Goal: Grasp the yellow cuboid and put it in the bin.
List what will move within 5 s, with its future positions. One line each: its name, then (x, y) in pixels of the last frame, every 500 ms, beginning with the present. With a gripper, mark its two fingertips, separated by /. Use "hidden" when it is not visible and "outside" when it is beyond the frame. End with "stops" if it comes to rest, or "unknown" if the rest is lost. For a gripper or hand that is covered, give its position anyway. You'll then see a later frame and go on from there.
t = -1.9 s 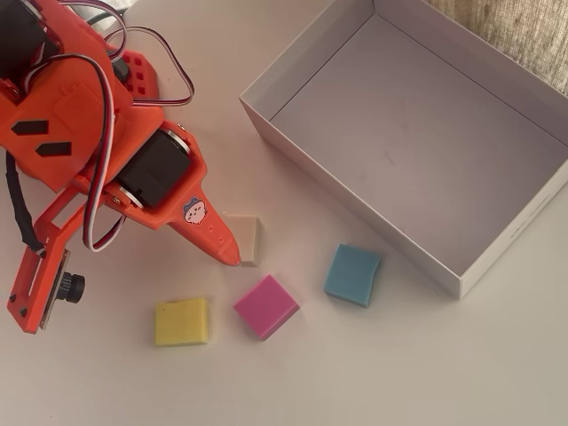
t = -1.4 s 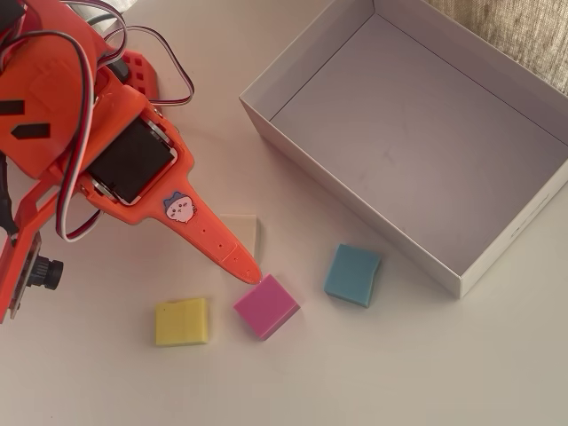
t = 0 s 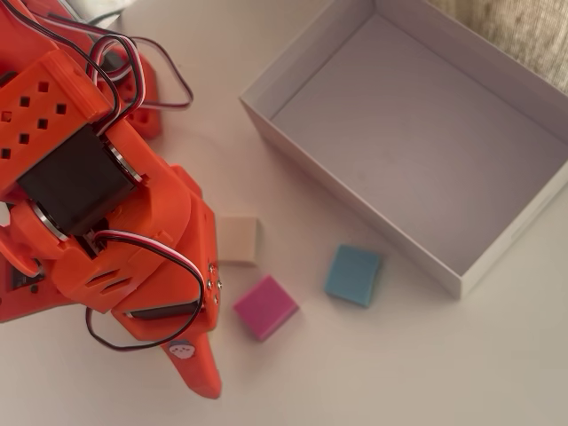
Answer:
yellow cuboid: hidden (181, 322) (181, 322) (180, 315) (204, 288) (326, 193) (449, 99) (439, 126) (433, 158) stops
gripper: (212, 273)/(212, 378) (177, 257)/(172, 359) (182, 264)/(180, 364) (182, 266)/(181, 313) (177, 269)/(176, 297) (211, 344)/(213, 372) (422, 103)/(448, 94) (414, 116)/(511, 74) (316, 284)/(333, 262) (231, 274)/(256, 291) (217, 262)/(217, 263)

